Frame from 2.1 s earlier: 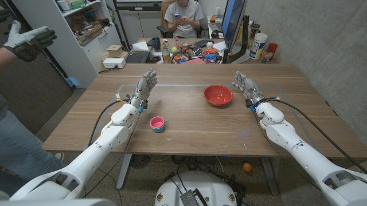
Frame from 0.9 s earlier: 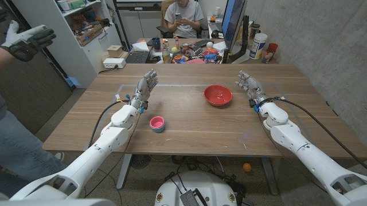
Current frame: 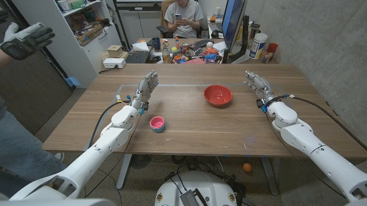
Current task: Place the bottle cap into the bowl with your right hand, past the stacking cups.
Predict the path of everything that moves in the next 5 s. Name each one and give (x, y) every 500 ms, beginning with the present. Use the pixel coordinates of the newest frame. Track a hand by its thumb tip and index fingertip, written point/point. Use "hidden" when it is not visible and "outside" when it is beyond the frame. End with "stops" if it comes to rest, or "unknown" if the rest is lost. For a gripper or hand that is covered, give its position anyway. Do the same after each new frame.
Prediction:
right robot hand: (244, 82)/(246, 72) (248, 79)/(249, 70) (249, 75)/(251, 69) (250, 76)/(253, 70) (252, 80)/(254, 71) (253, 83)/(254, 74) (254, 85)/(256, 75) (255, 87)/(257, 78) (256, 89)/(258, 80) (257, 90)/(258, 82) (257, 91)/(259, 85)
gloved human hand: (14, 23)/(42, 24) (13, 28)/(42, 23) (12, 34)/(43, 24) (19, 35)/(46, 27) (27, 36)/(51, 32) (32, 39)/(57, 36) (40, 42)/(63, 40) (46, 48)/(68, 44) (52, 54)/(73, 47) (58, 61)/(78, 51) (61, 63)/(81, 53)

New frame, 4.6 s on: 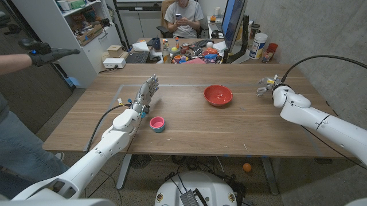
small gray bottle cap: (260, 93) (260, 93) (260, 93) (260, 93) (259, 93) (258, 93) (257, 92) (255, 89) (250, 87) (245, 85) (238, 85)
right robot hand: (257, 90)/(259, 83) (257, 91)/(260, 85) (257, 93)/(261, 87) (257, 94)/(261, 89) (257, 95)/(260, 90) (257, 95)/(259, 91) (256, 94)/(258, 90) (254, 91)/(256, 87) (249, 89)/(252, 85) (244, 87)/(246, 84) (236, 87)/(238, 83)
gloved human hand: (59, 62)/(79, 51) (61, 63)/(82, 54) (63, 65)/(84, 56) (64, 66)/(85, 58) (65, 68)/(85, 60) (62, 65)/(82, 56) (57, 61)/(76, 51) (49, 56)/(67, 46) (42, 53)/(60, 42) (34, 50)/(52, 38) (28, 47)/(42, 33)

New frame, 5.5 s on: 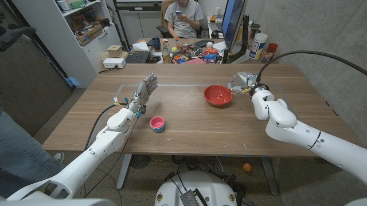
small gray bottle cap: (230, 85) (222, 85) (218, 86) (216, 89) (216, 91) (216, 93) (218, 96) stops
right robot hand: (229, 87)/(231, 83) (221, 87)/(223, 83) (217, 88)/(219, 85) (215, 91)/(217, 87) (215, 93)/(216, 89) (216, 95)/(218, 91) (216, 97)/(219, 93) (217, 98)/(219, 93) (217, 98)/(218, 90) (218, 96)/(218, 86) (218, 89)/(218, 82)
gloved human hand: (30, 39)/(34, 29) (33, 41)/(38, 31) (36, 45)/(42, 35) (38, 47)/(43, 35) (40, 49)/(46, 36) (44, 53)/(49, 38) (46, 54)/(51, 40) (47, 52)/(51, 41) (44, 46)/(48, 38) (38, 40)/(44, 33) (26, 31)/(40, 29)

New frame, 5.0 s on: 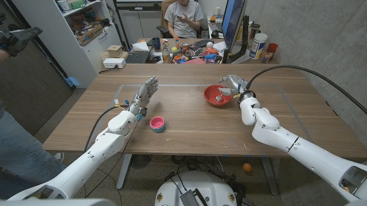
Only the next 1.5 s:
right robot hand: (218, 89)/(218, 82) (216, 81)/(217, 74) (215, 75)/(217, 70) (217, 69)/(218, 68)
gloved human hand: (26, 31)/(40, 29) (21, 22)/(33, 23) (18, 18)/(32, 21) (17, 13)/(30, 18)

